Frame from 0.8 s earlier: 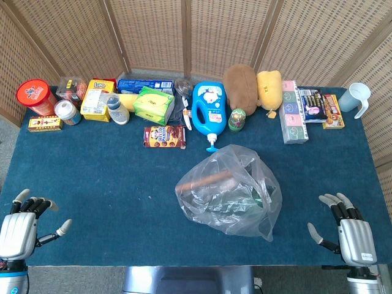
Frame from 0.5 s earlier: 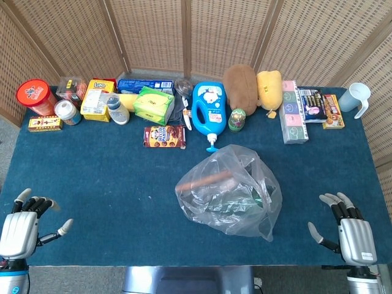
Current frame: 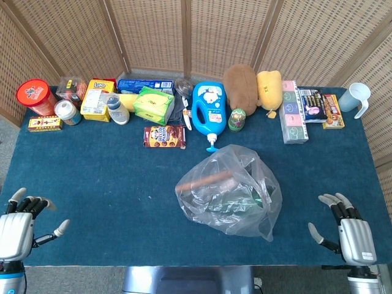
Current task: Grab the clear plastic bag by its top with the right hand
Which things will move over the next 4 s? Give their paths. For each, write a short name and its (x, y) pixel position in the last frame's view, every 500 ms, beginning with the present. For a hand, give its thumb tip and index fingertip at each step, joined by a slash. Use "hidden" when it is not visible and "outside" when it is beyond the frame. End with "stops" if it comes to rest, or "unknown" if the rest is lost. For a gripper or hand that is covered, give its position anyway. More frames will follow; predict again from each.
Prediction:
clear plastic bag: (231, 192) (231, 192) (230, 192) (229, 191) (227, 192) (226, 192) (225, 188) (227, 184) (230, 181)
left robot hand: (68, 221)/(55, 209) (70, 218)/(56, 205) (75, 209)/(61, 195) (80, 200)/(65, 186) (77, 199)/(63, 185) (74, 197)/(61, 185) (74, 197)/(61, 186) (74, 199)/(61, 188) (74, 200)/(61, 189)
right robot hand: (309, 224)/(319, 197) (296, 217)/(301, 192) (273, 214)/(277, 187) (251, 213)/(253, 184) (237, 210)/(236, 188) (223, 204)/(222, 188) (221, 179)/(226, 169) (238, 156)/(242, 152) (246, 148)/(250, 146)

